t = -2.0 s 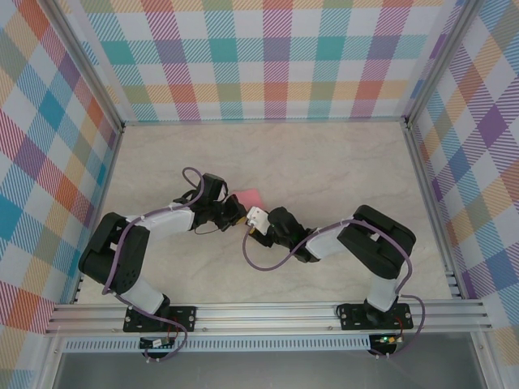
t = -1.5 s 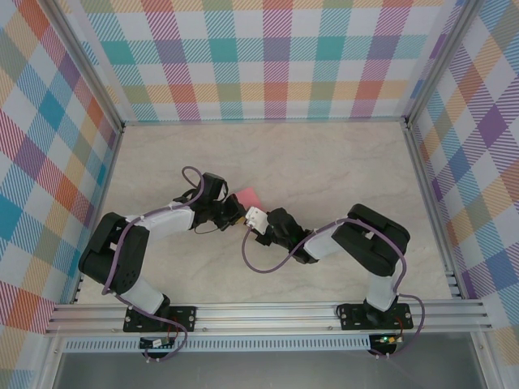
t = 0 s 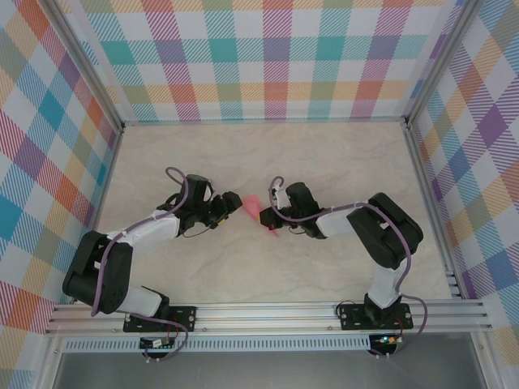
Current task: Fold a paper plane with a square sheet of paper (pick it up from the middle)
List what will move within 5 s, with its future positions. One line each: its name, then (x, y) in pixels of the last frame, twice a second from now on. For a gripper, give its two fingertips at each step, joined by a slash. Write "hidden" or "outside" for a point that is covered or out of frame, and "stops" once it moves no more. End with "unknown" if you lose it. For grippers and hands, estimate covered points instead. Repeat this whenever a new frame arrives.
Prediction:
robot's left gripper: (228, 216)/(242, 205) (238, 214)/(249, 206) (244, 215)/(255, 208) (248, 214)/(257, 208) (252, 213)/(260, 207) (255, 210)/(262, 205) (256, 208)/(263, 204) (258, 206)/(263, 202) (256, 209)/(261, 206) stops

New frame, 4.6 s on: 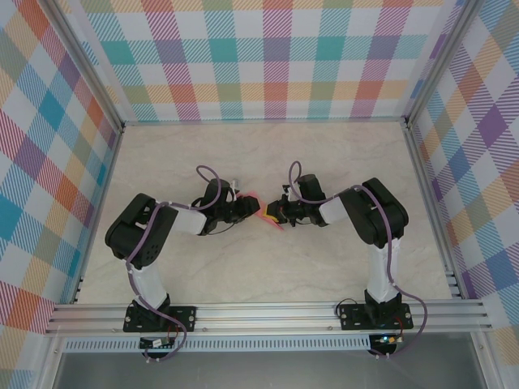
robot's right gripper: (264, 214)/(264, 214) (264, 215)/(264, 215) (264, 215)/(264, 215) (263, 215)/(266, 217) (269, 220)/(272, 221) (272, 220)/(272, 220) (273, 220)/(273, 220) (272, 220)/(272, 220) (272, 220)/(272, 220) (272, 219)/(273, 220) (276, 223)/(277, 223)

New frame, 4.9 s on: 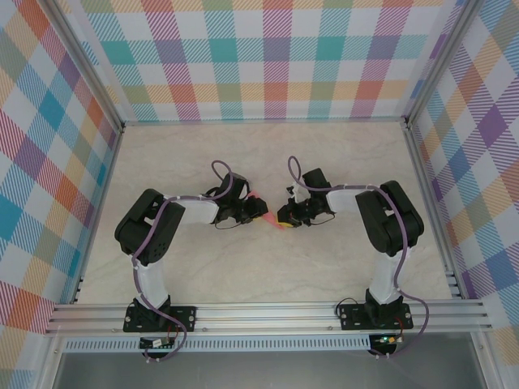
robot's right gripper: (276, 222)/(277, 223) (278, 222)/(280, 223) (272, 225)/(274, 225) (275, 227)/(276, 228) (276, 226)/(276, 227) (276, 226)/(277, 226) (278, 227)/(278, 227) (283, 232)/(284, 232) (275, 223)/(276, 223) (276, 228)/(276, 228) (276, 228)/(276, 228)

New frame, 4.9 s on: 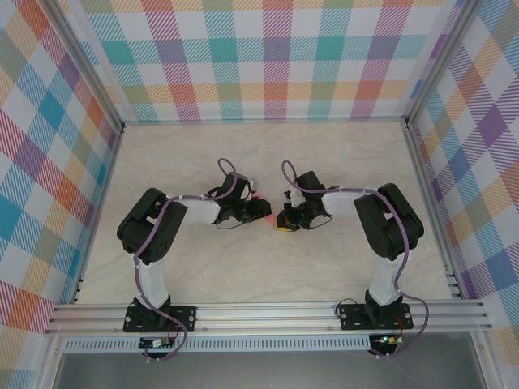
robot's left gripper: (267, 215)/(272, 213) (264, 213)/(270, 212) (255, 206)/(260, 204) (246, 201)/(251, 199) (233, 194)/(239, 191) (262, 207)/(266, 206) (272, 221)/(273, 220) (274, 219)/(274, 219) (269, 217)/(270, 217) (248, 202)/(248, 202) (237, 197)/(237, 196)

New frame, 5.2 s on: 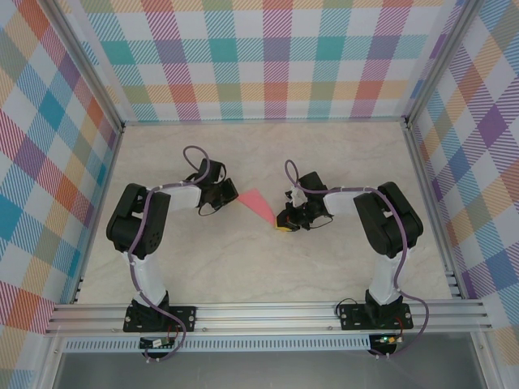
pink paper plane: (259, 207) (259, 207) (259, 207) (259, 207) (259, 207) (260, 206) (269, 197) (284, 213) (283, 217) (279, 219) (277, 222)
robot's left gripper: (234, 195)/(234, 195) (218, 197)/(228, 193) (243, 199)/(261, 197) (250, 204)/(268, 204) (249, 206)/(258, 206) (252, 204)/(252, 204) (262, 190)/(262, 190) (276, 207)/(276, 207) (271, 212)/(271, 212) (270, 212)/(270, 212) (265, 219)/(265, 219)
robot's right gripper: (277, 229)/(277, 229) (276, 211)/(287, 214) (301, 212)/(326, 216) (309, 211)/(336, 215) (310, 212)/(337, 217) (310, 214)/(337, 218) (309, 206)/(335, 213) (300, 211)/(311, 216) (284, 219)/(291, 222) (279, 219)/(288, 222) (276, 222)/(287, 226)

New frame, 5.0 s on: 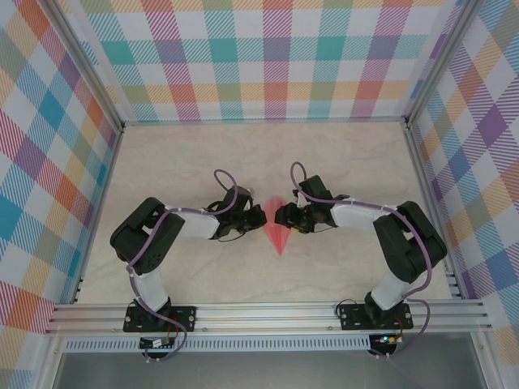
pink paper plane: (277, 222) (277, 222) (277, 222) (277, 222) (277, 222) (275, 221) (273, 207) (272, 193) stops
robot's left gripper: (265, 219)/(265, 219) (265, 219)/(265, 219) (265, 219)/(265, 219) (265, 219)/(265, 219) (250, 213)/(261, 209) (214, 216)/(235, 206) (201, 220)/(226, 209) (192, 224)/(218, 212) (192, 224)/(217, 212) (183, 209)/(209, 195) (144, 203)/(171, 188)
robot's right gripper: (275, 222)/(287, 226) (271, 232)/(283, 236) (269, 235)/(282, 237) (276, 233)/(280, 234) (278, 232)/(280, 232) (275, 232)/(279, 232) (278, 226)/(280, 226) (271, 203)/(273, 202) (270, 203)/(273, 203) (264, 179)/(288, 179) (346, 177)/(376, 185)

